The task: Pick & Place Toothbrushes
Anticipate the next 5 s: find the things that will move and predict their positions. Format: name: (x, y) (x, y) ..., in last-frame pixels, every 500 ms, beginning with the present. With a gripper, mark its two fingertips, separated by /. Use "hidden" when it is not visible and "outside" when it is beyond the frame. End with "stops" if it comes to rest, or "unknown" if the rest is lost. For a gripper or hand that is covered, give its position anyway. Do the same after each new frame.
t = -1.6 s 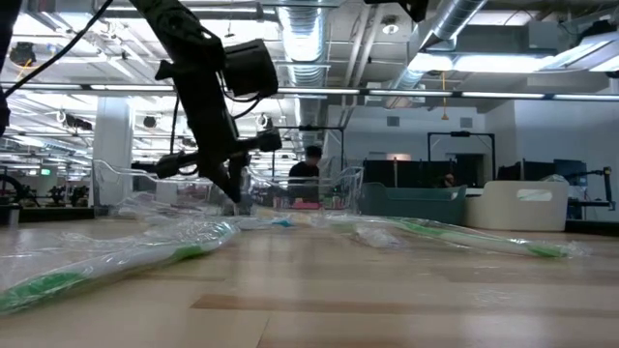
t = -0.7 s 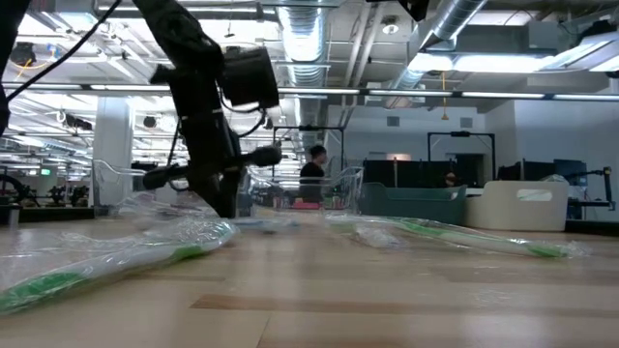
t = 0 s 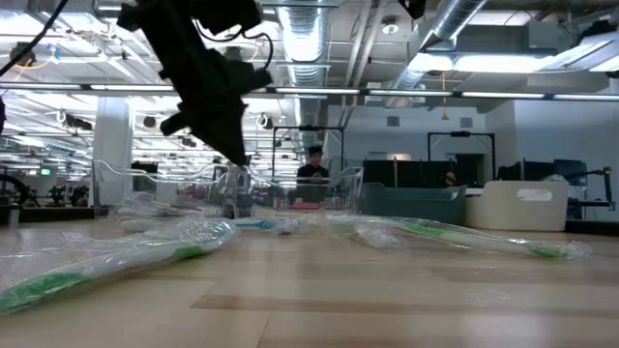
blue wrapped toothbrush: (210, 224) (210, 224) (210, 224) (210, 224) (206, 224) (200, 176) (237, 135) (285, 100) (301, 94) (306, 98) (304, 104)
robot's left gripper: (244, 164)/(244, 164) (195, 201)/(210, 195) (179, 222)/(189, 222) (192, 236)/(200, 238) (195, 239)/(196, 239) (187, 183)/(187, 183) (253, 117)/(253, 117) (296, 91)/(296, 90) (298, 99)/(298, 98) (307, 101)/(307, 100) (302, 106)/(302, 106)
robot's right gripper: outside outside outside outside outside/(359, 1) outside/(363, 6) (387, 21)/(382, 33) (394, 56)/(388, 68) (371, 55)/(366, 73) (352, 89)/(349, 99) (342, 97)/(341, 106)

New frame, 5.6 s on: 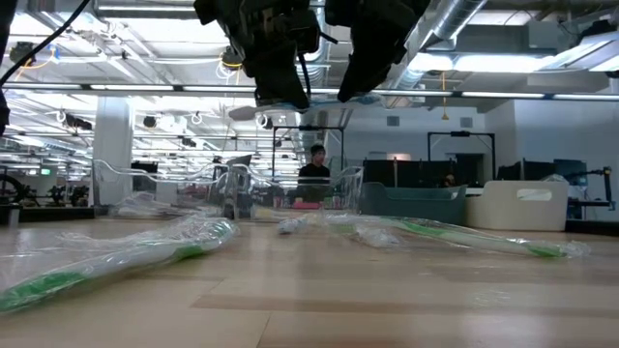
blue wrapped toothbrush: (305, 104) (307, 103) (310, 102) (312, 102) (315, 102) (334, 102) (385, 127) (411, 160) (416, 182) (424, 193) hidden
robot's left gripper: (304, 109)/(304, 108) (306, 107)/(306, 107) (308, 106)/(308, 105) (313, 102)/(313, 102) (315, 102)/(316, 94) (310, 38)/(315, 21) (289, 7)/outside outside outside stops
robot's right gripper: (340, 101)/(340, 109) (340, 104)/(340, 107) (340, 105)/(340, 109) (340, 106)/(340, 108) (343, 109)/(343, 110) (339, 102)/(339, 103) (412, 125)/(413, 125) (425, 164)/(425, 164) (427, 193)/(428, 193) (428, 197)/(429, 197) (420, 195)/(422, 192)

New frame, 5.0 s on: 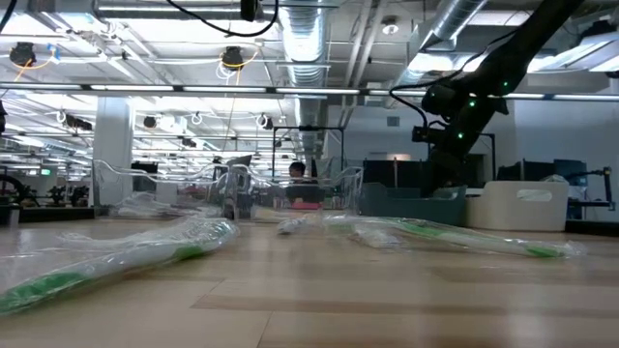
robot's left gripper: outside outside outside outside outside (246, 0)/outside (255, 12)/outside (258, 16)/outside (262, 18)/outside (264, 20)/outside (267, 24)/outside
robot's right gripper: (420, 195)/(422, 192) (410, 171)/(414, 165) (374, 92)/(378, 99) (376, 23)/(375, 43) (384, 135)/(366, 135) (375, 191)/(355, 187) (368, 196)/(352, 194) (364, 211)/(348, 205) (362, 218)/(348, 212) (358, 199)/(347, 194) (351, 201)/(372, 206)

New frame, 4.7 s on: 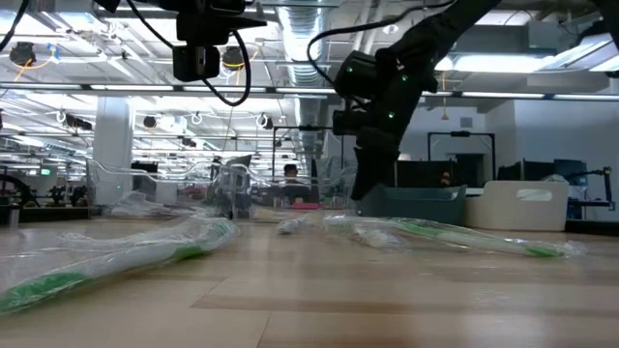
orange wrapped toothbrush: (346, 219) (346, 219) (352, 221) (367, 225) (374, 226) (374, 226) (374, 226) (363, 179) (338, 120) (311, 144) (300, 170)
purple wrapped toothbrush: (375, 236) (375, 236) (380, 238) (389, 244) (394, 247) stops
robot's left gripper: (264, 20)/outside (268, 26)/outside (267, 25)/outside (268, 26)/outside (269, 26)/outside (269, 26)/outside (269, 26)/outside (269, 25)/outside (275, 29)/outside outside outside
robot's right gripper: (353, 199)/(354, 198) (339, 203)/(364, 210) (347, 230)/(370, 230) (348, 196)/(367, 199) (404, 188)/(377, 188) (400, 225)/(374, 218) (405, 248)/(391, 244) (401, 211)/(400, 211) (335, 110)/(335, 110) (303, 151)/(303, 151) (306, 175)/(306, 175)

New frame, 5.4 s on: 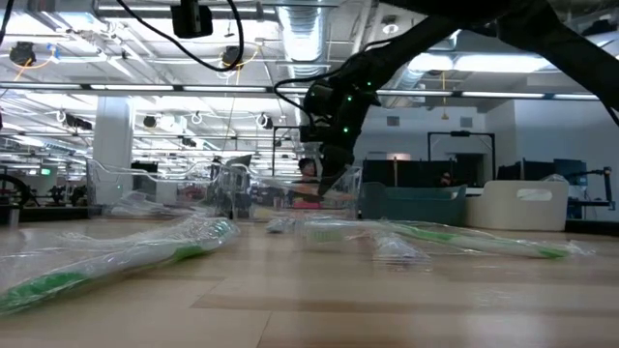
orange wrapped toothbrush: (311, 191) (309, 210) stops
robot's left gripper: outside outside outside outside outside outside outside outside (184, 94)/(185, 93) (222, 128)/(223, 127) (283, 114)/(283, 114)
robot's right gripper: (320, 194)/(320, 193) (318, 194)/(318, 191) (305, 150)/(310, 145) (325, 67)/(329, 68) outside outside outside outside outside outside outside

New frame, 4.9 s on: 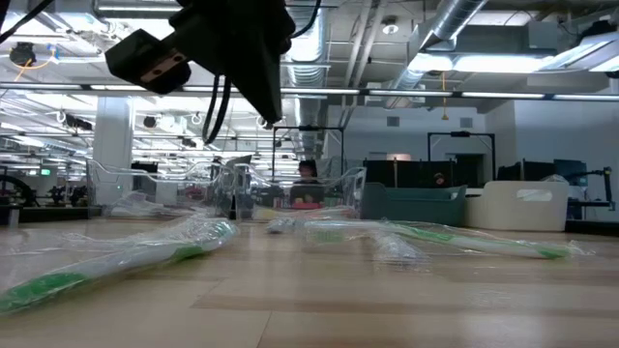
robot's left gripper: (274, 118)/(275, 118) (297, 103)/(298, 103) outside (497, 87)/(508, 72) (493, 124)/(526, 88) (396, 36)/outside (260, 14)/outside outside outside outside outside
robot's right gripper: outside outside outside outside outside outside outside outside/(534, 3) (371, 66)/(464, 84) (297, 167)/(356, 187) (426, 188)/(521, 189)

